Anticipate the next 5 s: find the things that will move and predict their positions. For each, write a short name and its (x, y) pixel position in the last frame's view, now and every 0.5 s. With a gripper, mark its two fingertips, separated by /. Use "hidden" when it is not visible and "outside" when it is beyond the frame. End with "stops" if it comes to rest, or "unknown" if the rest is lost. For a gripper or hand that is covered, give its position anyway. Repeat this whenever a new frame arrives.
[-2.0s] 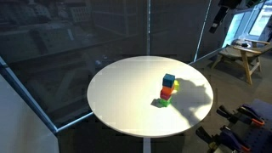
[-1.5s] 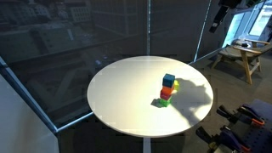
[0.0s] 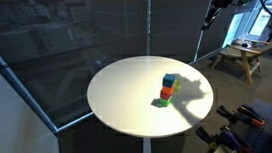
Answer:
gripper: (206, 30)/(203, 31) (197, 32)/(193, 35) (190, 40)/(184, 43) (189, 47)/(183, 50) (189, 49)/(186, 54) (186, 54)/(185, 59) (185, 59)/(184, 65) (185, 59)/(184, 65) (184, 62)/(183, 67) (184, 68)/(183, 73) (182, 73)/(181, 79)

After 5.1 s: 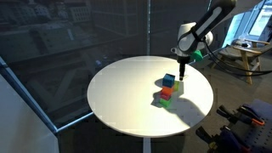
yellow-green block: (174, 85) (174, 85) (174, 85) (174, 85) (174, 85) (174, 85) (175, 85) (175, 85) (177, 80) (180, 76) (182, 70)
gripper: (181, 74)/(181, 80) (179, 76)/(178, 83) (178, 77)/(178, 83) (177, 78)/(176, 84) (176, 79)/(174, 85) (175, 80)/(174, 86) (174, 82)/(174, 86) (175, 82)/(174, 85) (177, 78)/(176, 82) (179, 74)/(178, 77) (182, 68)/(180, 71)

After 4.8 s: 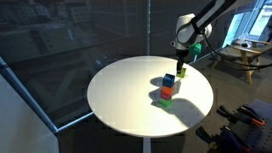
yellow-green block: (181, 73) (183, 67) (184, 65) (185, 63) (184, 61) (182, 56) (179, 53) (179, 54) (180, 54) (177, 56) (174, 59)
gripper: (181, 70)/(179, 74) (183, 64)/(182, 68) (185, 61)/(183, 65) (185, 62)/(184, 65) (184, 60)/(183, 63) (181, 53)/(180, 56) (179, 51)/(177, 54) (179, 52)/(179, 56) (179, 51)/(178, 54) (177, 53)/(176, 57) (173, 57)/(172, 61)

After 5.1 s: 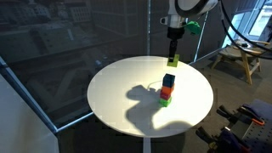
yellow-green block: (173, 60) (172, 62) (172, 63) (172, 64) (172, 65) (170, 65) (171, 65) (172, 67) (173, 68) (173, 69) (172, 70)
gripper: (172, 58)/(171, 62) (171, 60)/(170, 64) (171, 60)/(170, 64) (171, 61)/(171, 65) (171, 62)/(170, 66) (170, 63)/(168, 67) (172, 62)/(169, 66) (173, 63)/(171, 68) (174, 65)/(172, 70) (173, 66)/(171, 70) (172, 67)/(170, 71)

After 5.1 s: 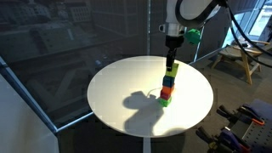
gripper: (172, 67)/(170, 71) (172, 68)/(170, 72) (172, 65)/(169, 72) (172, 65)/(169, 72) (172, 62)/(169, 69) (178, 59)/(172, 66) (186, 57)/(179, 64) (191, 55)/(183, 61) stops

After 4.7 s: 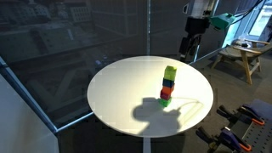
gripper: (191, 56)/(183, 62) (191, 56)/(182, 62) (189, 56)/(180, 61) (184, 56)/(175, 61) (181, 56)/(173, 62) (181, 57)/(174, 63) (181, 60)/(175, 67) (180, 62)/(174, 69) (180, 64)/(174, 70) (179, 65)/(174, 72) (177, 65)/(171, 72)

